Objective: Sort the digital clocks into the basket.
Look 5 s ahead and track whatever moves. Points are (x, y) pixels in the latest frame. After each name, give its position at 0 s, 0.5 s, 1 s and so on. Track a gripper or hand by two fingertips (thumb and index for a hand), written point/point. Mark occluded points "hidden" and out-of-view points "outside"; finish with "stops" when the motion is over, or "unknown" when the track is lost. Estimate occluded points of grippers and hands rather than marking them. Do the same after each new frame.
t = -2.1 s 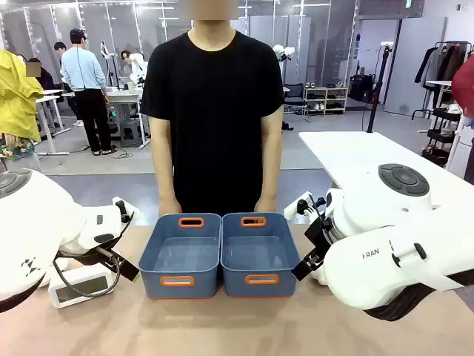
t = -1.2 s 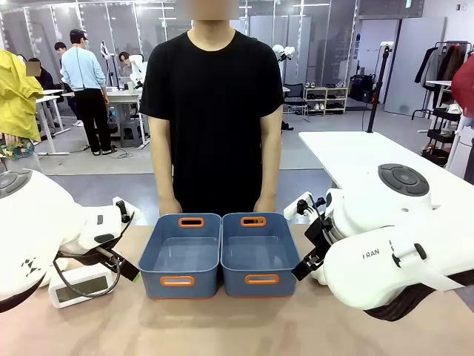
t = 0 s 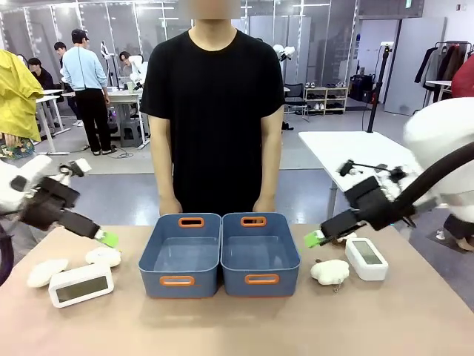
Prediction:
white cloud plush: (338, 234) (338, 234) (338, 234) (338, 234) (338, 234) (337, 233) (335, 232) (331, 227) (304, 202) (234, 181) (194, 243)
hand on the left: (180, 221)/(173, 231) (180, 221)/(173, 231) (180, 221)/(173, 231) (183, 220)/(175, 231) (185, 219)/(178, 230) (191, 218)/(184, 229) (201, 217)/(195, 227) (208, 217)/(201, 227) (198, 220)/(191, 229) (181, 223)/(174, 233) (174, 224)/(168, 234)
hand on the right: (255, 219)/(261, 228) (255, 219)/(261, 228) (256, 219)/(262, 228) (285, 212)/(292, 220) (315, 206)/(322, 211) (330, 206)/(340, 210) (325, 218)/(339, 221) (318, 223)/(336, 227) (297, 199)/(311, 210) (236, 176)/(240, 190) (191, 238)/(191, 252)
robot's left gripper: (118, 245)/(115, 241) (27, 238)/(42, 249) outside outside outside outside outside outside outside (37, 242)/(37, 225) (67, 279)/(68, 253)
robot's right gripper: (319, 244)/(306, 245) (372, 264)/(374, 247) (442, 266)/(442, 245) (454, 268)/(453, 246) stops

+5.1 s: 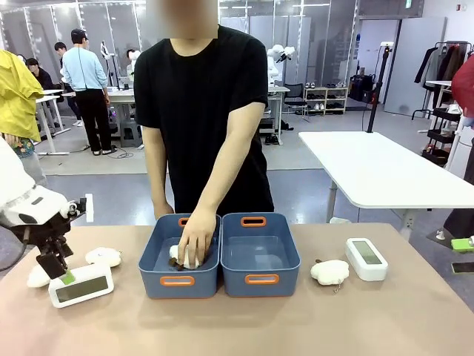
white digital clock: (81, 285) (81, 285) (81, 286) (81, 286) (81, 287) (80, 287) (75, 282) (62, 270) (55, 256) (72, 235) (71, 236)
white cloud plush: (104, 258) (104, 258) (104, 258) (104, 258) (104, 258) (104, 258) (104, 258) (104, 258) (104, 258) (106, 260) (140, 222)
hand on the left: (173, 224)/(167, 234) (173, 226)/(167, 235) (173, 228)/(167, 237) (178, 228)/(172, 237) (188, 224)/(182, 233) (199, 220)/(192, 229) (194, 218)/(187, 226) (165, 218)/(158, 224) (140, 225)/(131, 230) (130, 257)/(106, 270) (157, 215)/(140, 234)
hand on the right: (182, 250)/(181, 265) (226, 234)/(226, 246) (269, 219)/(271, 227) (294, 211)/(298, 218) (293, 216)/(298, 224) (292, 222)/(298, 231) (284, 223)/(290, 233) (265, 220)/(270, 229) (249, 217)/(254, 226) (247, 216)/(253, 225) (256, 217)/(262, 227)
robot's left gripper: (68, 282)/(69, 256) (77, 286)/(79, 261) (78, 302)/(81, 278) (77, 301)/(78, 285) (77, 300)/(78, 286) (77, 300)/(78, 286) (75, 296)/(75, 283) (49, 275)/(49, 265) (61, 262)/(64, 256) (78, 245)/(82, 240) (75, 247)/(80, 241)

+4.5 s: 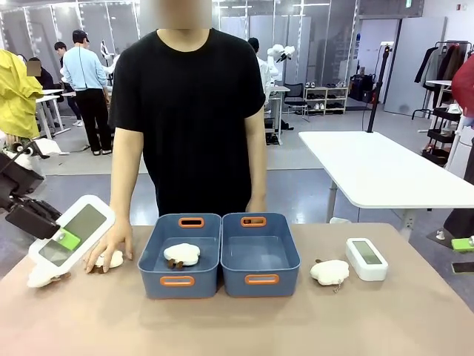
white digital clock: (72, 235) (71, 236) (70, 236) (71, 236) (73, 235) (159, 200) (242, 207) (253, 221) (257, 248) (255, 260) (254, 262)
white cloud plush: (181, 255) (181, 255) (180, 253) (178, 248) (177, 243) stops
white cloud plush: (106, 260) (140, 222) (173, 223) (191, 259) stops
hand on the left: (130, 257)/(106, 270) (157, 215)/(140, 234) (186, 214)/(176, 235) (203, 240)/(197, 258) (198, 214)/(192, 228) (193, 211)/(187, 225) (167, 225)/(161, 234) (181, 222)/(176, 231) (195, 219)/(188, 229) (203, 218)/(197, 227) (204, 217)/(198, 227)
hand on the right: (247, 216)/(253, 225) (256, 217)/(262, 227) (270, 217)/(276, 227) (285, 217)/(291, 226) (292, 220)/(297, 226) (270, 214)/(278, 224) (270, 212)/(277, 223) (272, 213)/(278, 224) (276, 216)/(282, 226) (285, 220)/(291, 230) (288, 222)/(294, 232)
robot's left gripper: (78, 245)/(82, 240) (75, 247)/(80, 241) (75, 247)/(80, 241) (75, 247)/(80, 241) (78, 247)/(83, 241) (167, 211)/(161, 210) (255, 210)/(239, 209) (263, 226)/(247, 222) (270, 260)/(254, 255) (269, 256)/(248, 250) (277, 247)/(247, 240)

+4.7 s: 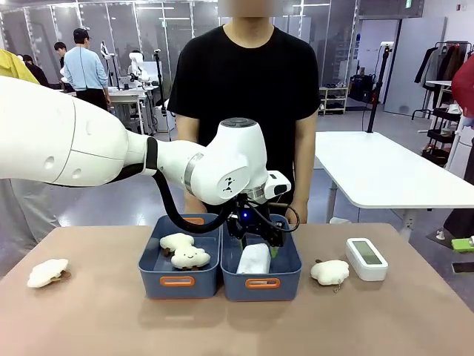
white cloud plush: (330, 272) (330, 272) (330, 272) (330, 272) (330, 272) (328, 271) (320, 265) (311, 241) (290, 185) (207, 206) (186, 238)
hand on the left: (204, 217)/(198, 227) (204, 218)/(197, 227) (204, 218)/(197, 227) (202, 218)/(195, 228) (193, 219)/(186, 229) (186, 220)/(179, 230) (187, 219)/(180, 228) (187, 218)/(180, 228) (185, 220)/(179, 229) (177, 220)/(170, 230) (172, 218)/(166, 229)
hand on the right: (288, 222)/(294, 231) (288, 222)/(294, 232) (289, 223)/(295, 232) (291, 222)/(297, 231) (303, 214)/(307, 227) (311, 213)/(314, 229) (305, 237)/(312, 256) (299, 233)/(309, 251) (278, 179)/(290, 189) (195, 203)/(201, 215) (167, 240)/(176, 252)
robot's left gripper: (275, 252)/(246, 245) (278, 244)/(248, 238) (280, 229)/(250, 228) (235, 182)/(219, 199) (122, 196)/(118, 222) outside outside stops
robot's right gripper: (454, 268)/(454, 246) (454, 268)/(454, 246) (454, 268)/(454, 246) (454, 268)/(454, 246) (454, 268)/(454, 246) (454, 268)/(454, 246) (454, 268)/(454, 246) (454, 268)/(454, 246) (454, 268)/(454, 246) (454, 265)/(451, 245) (395, 248)/(377, 243)

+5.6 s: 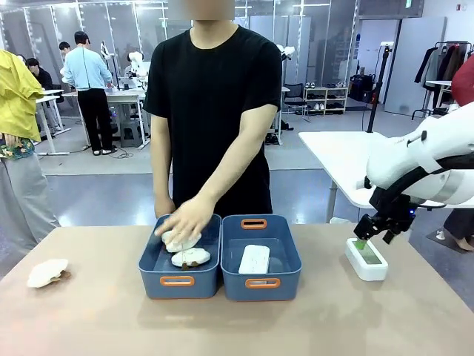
white digital clock: (366, 259) (366, 259) (366, 259) (365, 247) (363, 220) (342, 209) (296, 222) (269, 243) (271, 256) (283, 259) (283, 259)
white cloud plush: (48, 273) (48, 273) (48, 273) (48, 273) (48, 273) (48, 273) (48, 273) (59, 270) (90, 253) (130, 214) (193, 259)
hand on the left: (174, 217)/(167, 228) (190, 219)/(183, 228) (203, 221)/(196, 229) (189, 223)/(182, 231) (157, 226)/(149, 235) (101, 224)/(89, 228) (77, 245)/(46, 246) (78, 261)/(48, 263) (103, 250)/(85, 255) (137, 206)/(123, 220) (201, 248)/(193, 265)
hand on the right: (156, 233)/(167, 242) (220, 220)/(228, 228) (276, 212)/(282, 219) (288, 217)/(293, 224) (281, 217)/(288, 227) (270, 220)/(277, 229) (272, 217)/(279, 227) (274, 216)/(281, 225) (279, 216)/(286, 226) (290, 218)/(295, 228) (291, 218)/(297, 228)
robot's right gripper: (385, 242)/(360, 247) (388, 254)/(360, 254) (382, 264)/(355, 264) (379, 268)/(355, 267) (378, 235)/(354, 234) (354, 220)/(332, 219) (299, 225)/(273, 227) (283, 247)/(254, 251) (283, 241)/(251, 244) (306, 235)/(276, 237) (296, 237)/(265, 240)

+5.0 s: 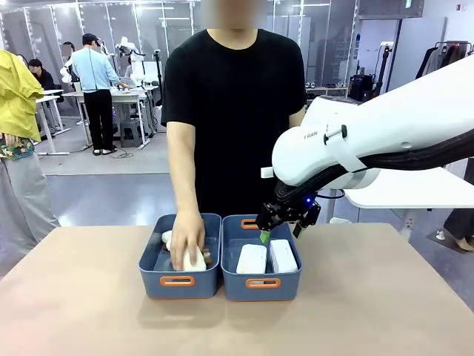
hand on the left: (201, 248)/(193, 265) (209, 248)/(201, 268) (153, 214)/(146, 223) (159, 219)/(152, 227) (176, 221)/(169, 229) (192, 219)/(185, 228) (207, 218)/(201, 227) (198, 219)/(191, 228) (188, 220)/(181, 229) (183, 220)/(176, 230) (182, 220)/(176, 230)
hand on the right: (291, 218)/(297, 228) (285, 218)/(291, 228) (275, 218)/(282, 228) (268, 217)/(275, 227) (273, 219)/(280, 228) (280, 221)/(287, 230) (287, 222)/(294, 232) (278, 221)/(284, 230) (269, 220)/(276, 229) stops
robot's right gripper: (296, 237)/(265, 240) (295, 236)/(264, 238) (355, 238)/(341, 230) (422, 254)/(416, 236) (439, 285)/(442, 259) (439, 275)/(443, 250) stops

